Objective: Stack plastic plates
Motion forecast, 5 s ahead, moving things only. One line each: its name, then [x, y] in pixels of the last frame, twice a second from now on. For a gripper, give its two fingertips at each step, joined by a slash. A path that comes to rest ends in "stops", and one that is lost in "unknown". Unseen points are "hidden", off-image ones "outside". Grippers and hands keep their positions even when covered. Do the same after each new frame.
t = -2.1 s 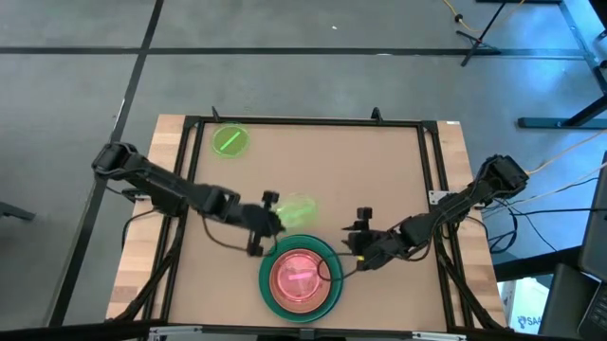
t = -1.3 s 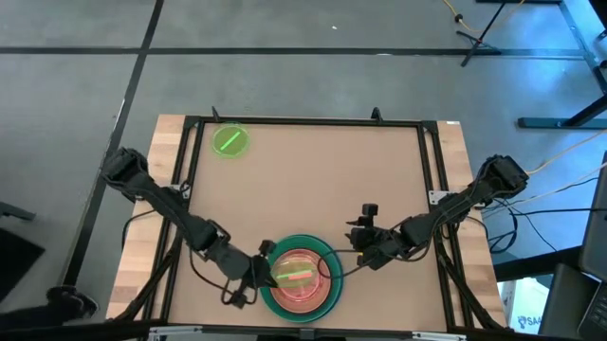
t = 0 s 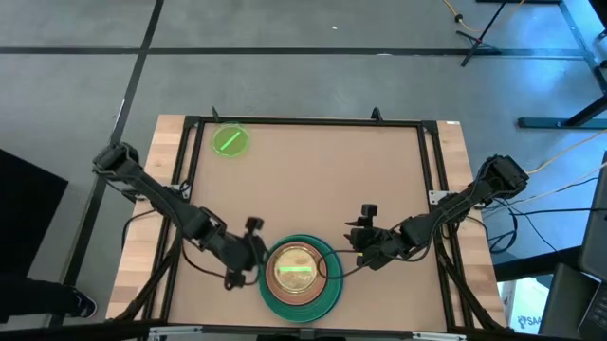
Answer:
translucent green plate: [230, 140] [230, 140] [230, 140] [230, 140] [230, 140] hidden [271, 173] [278, 207] [289, 264] [297, 262] [297, 263]
robot's left gripper: [270, 254]/[267, 263] [258, 196]/[259, 204] [241, 154]/[245, 160] [241, 152]/[245, 157] [238, 149]/[241, 154] [242, 154]/[242, 154] [260, 171]/[260, 171] [280, 219]/[280, 219] [280, 269]/[280, 269] [285, 274]/[284, 276] [278, 277]/[275, 284]

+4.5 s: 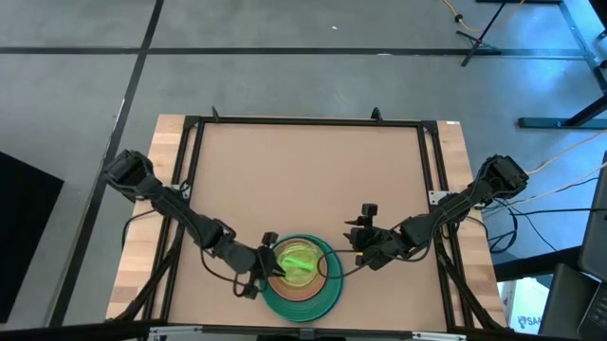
robot's left gripper: [285, 274]/[284, 276] [278, 277]/[275, 284] [283, 243]/[281, 251] [280, 205]/[279, 212] [255, 189]/[255, 195] [245, 189]/[245, 190] [241, 191]/[241, 191] [241, 192]/[241, 193] [240, 195]/[240, 196] [239, 202]/[239, 202] [239, 202]/[239, 202]
robot's right gripper: [344, 232]/[346, 222] [344, 232]/[346, 222] [344, 232]/[345, 222] [350, 216]/[352, 206] [364, 198]/[365, 194] [375, 193]/[375, 193] [381, 193]/[381, 192] [381, 193]/[381, 192] [383, 208]/[383, 208] stops

